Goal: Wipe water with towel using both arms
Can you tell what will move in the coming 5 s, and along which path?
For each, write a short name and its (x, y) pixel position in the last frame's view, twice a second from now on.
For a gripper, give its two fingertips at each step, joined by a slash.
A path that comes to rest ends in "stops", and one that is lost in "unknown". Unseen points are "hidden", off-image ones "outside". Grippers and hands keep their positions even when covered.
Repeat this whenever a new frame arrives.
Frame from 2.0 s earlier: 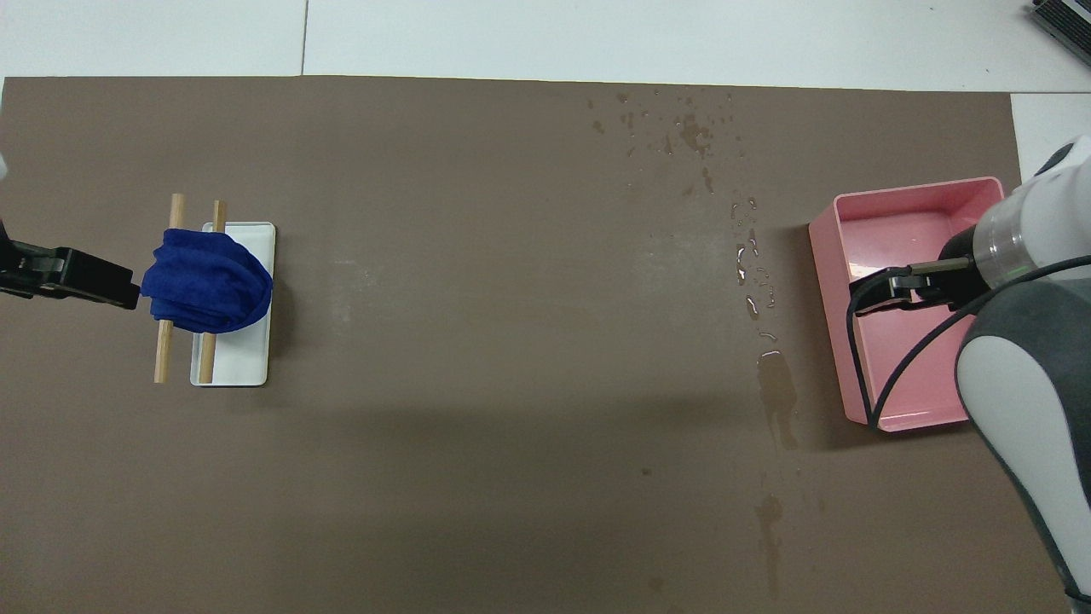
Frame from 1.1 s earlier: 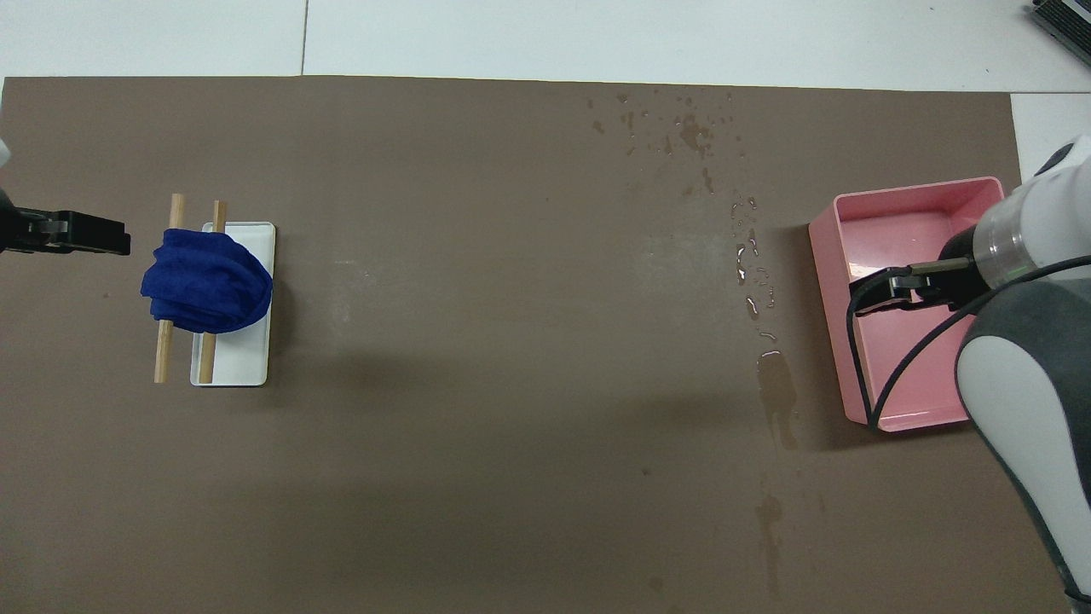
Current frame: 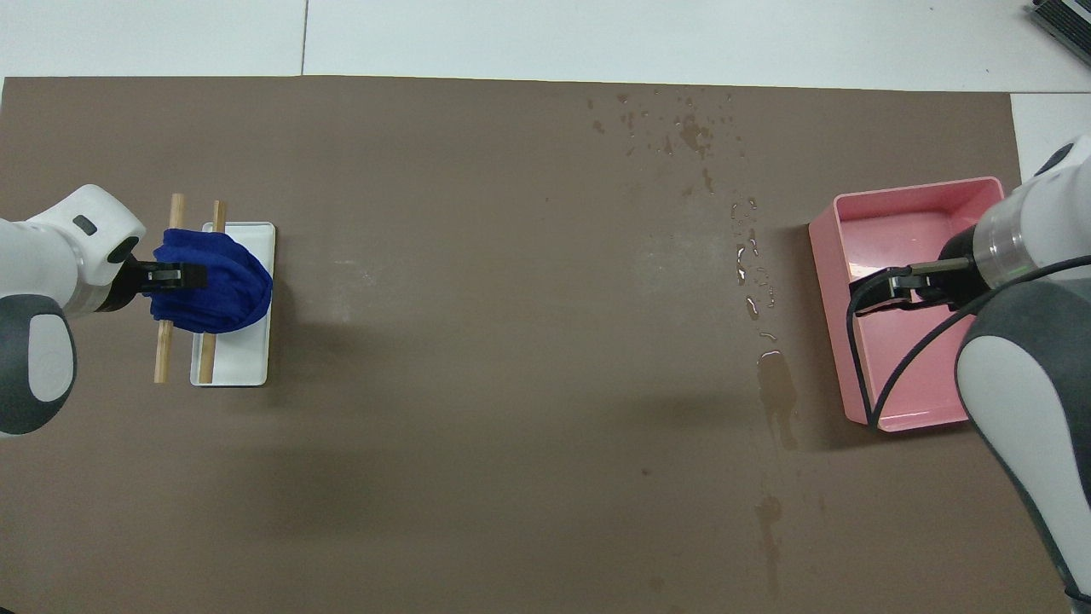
blue towel: (206, 281) (210, 280) (205, 271) (301, 265) (451, 281) (510, 295) (562, 308) (558, 305) (555, 302) (561, 313) (626, 329)
robot's left gripper: (195, 282)/(135, 285) (170, 279)/(147, 281) (154, 262)/(143, 265) (257, 239)/(253, 250) (415, 261)/(415, 273) (518, 276)/(519, 290) (553, 286)/(554, 299) (536, 261)/(538, 274) (539, 268)/(541, 281) (541, 275)/(543, 288) (530, 253)/(535, 305)
robot's right gripper: (947, 301)/(860, 307) (948, 302)/(861, 307) (948, 302)/(861, 307) (935, 294)/(850, 303) (769, 310)/(708, 279) (594, 295)/(582, 218) (547, 302)/(546, 227) (549, 332)/(542, 257) (553, 329)/(544, 268) (552, 306)/(547, 295) (626, 324)/(618, 321)

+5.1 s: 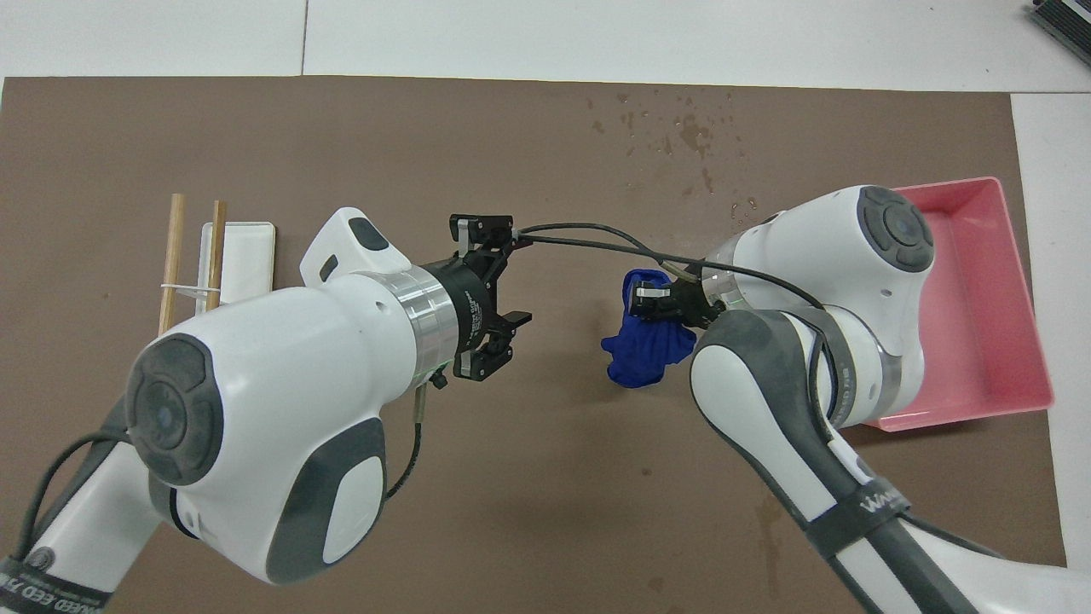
blue towel: (648, 333) (733, 318) (754, 315) (760, 325) (765, 342) (770, 373) (771, 409) (775, 442) (776, 466) stops
robot's left gripper: (517, 241)/(517, 311) (385, 214)/(335, 283) (327, 268)/(237, 280) (184, 278)/(87, 283) (135, 302)/(35, 301) (118, 307)/(16, 308) (123, 307)/(22, 307) stops
robot's right gripper: (651, 320)/(642, 318) (769, 287)/(762, 293) (762, 297)/(756, 304) (784, 311)/(779, 318) (790, 338)/(784, 343) (794, 373)/(787, 376) (799, 413)/(792, 417) (803, 445)/(796, 449) (807, 475)/(800, 479) (796, 476)/(789, 479) (795, 476)/(788, 479)

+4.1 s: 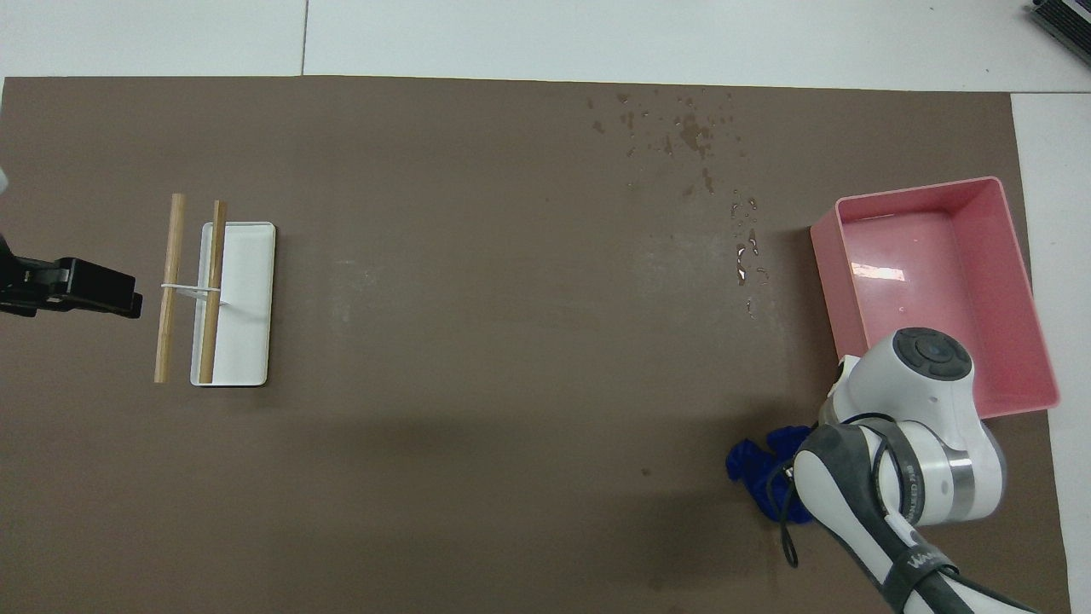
blue towel: (776, 472) (772, 471) (769, 470) (766, 469) (765, 463) (764, 450) (762, 438) (761, 425) (783, 419) (810, 413) (837, 408)
robot's right gripper: (807, 479)/(800, 482) (795, 476)/(788, 479) (795, 476)/(788, 479) (795, 476)/(788, 479) (789, 454)/(781, 457) (789, 454)/(781, 457) (789, 454)/(781, 457) (787, 403)/(778, 405) (811, 401)/(803, 405) stops

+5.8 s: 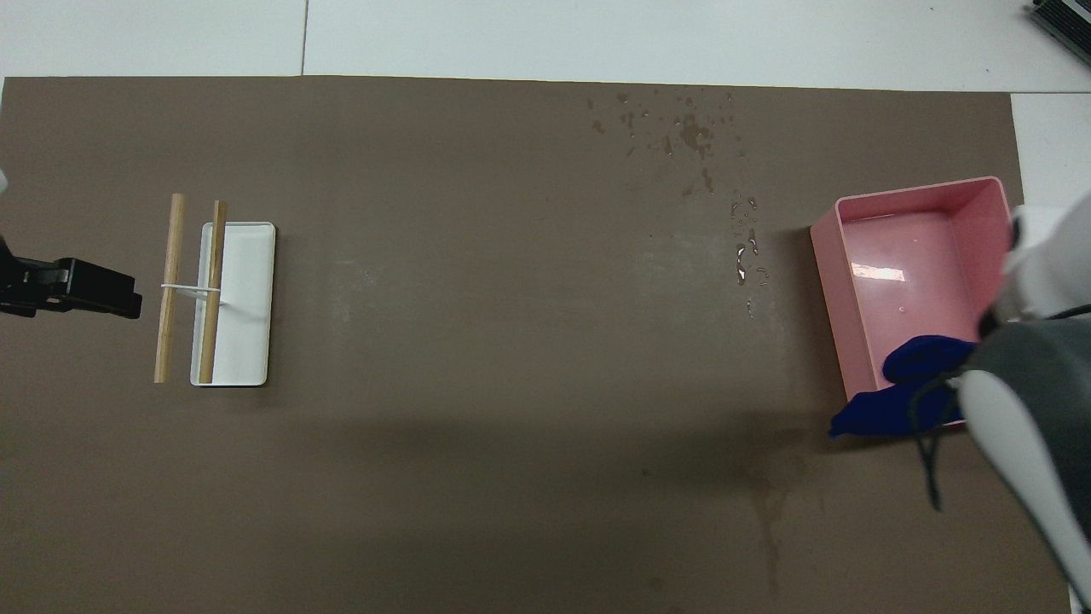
blue towel: (912, 391) (1035, 400) (1035, 356) (1043, 334) (973, 296) (915, 312) (903, 316) stops
robot's right gripper: (978, 375)/(968, 381) outside outside/(1086, 350) outside (1023, 273)/(1013, 280) (1026, 261)/(988, 288) (1054, 252)/(982, 301) (1002, 271)/(916, 295) (985, 276)/(903, 298) (966, 274)/(884, 299) (958, 287)/(879, 311)

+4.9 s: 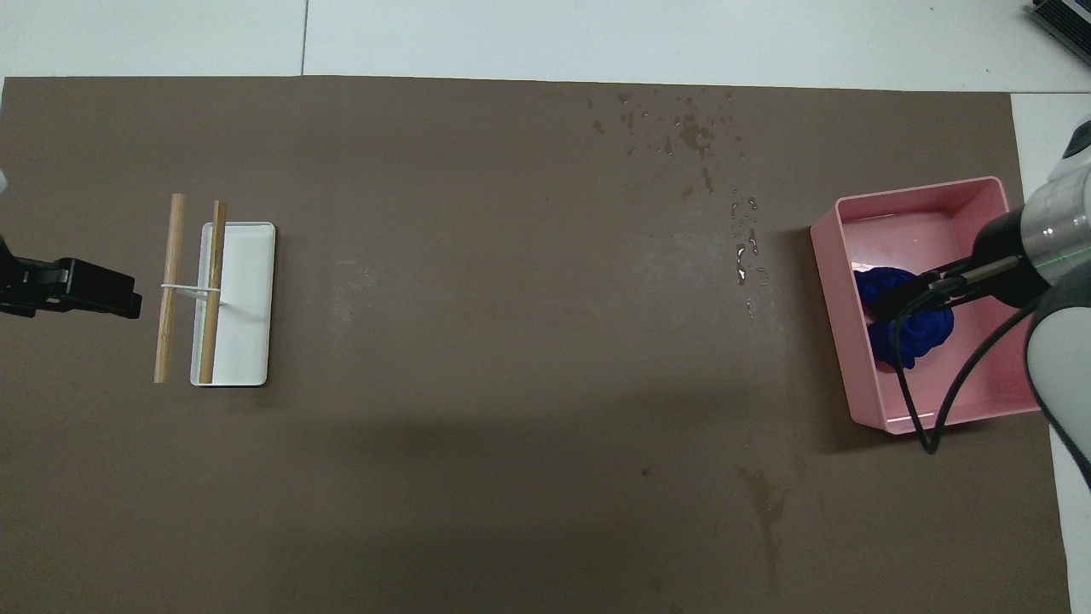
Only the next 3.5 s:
robot's right gripper: (960, 285)/(880, 309) (968, 289)/(889, 311) (956, 293)/(874, 310) (963, 294)/(881, 310) (1001, 270)/(916, 280) (1001, 273)/(917, 283) (989, 276)/(903, 280) (983, 277)/(898, 280)

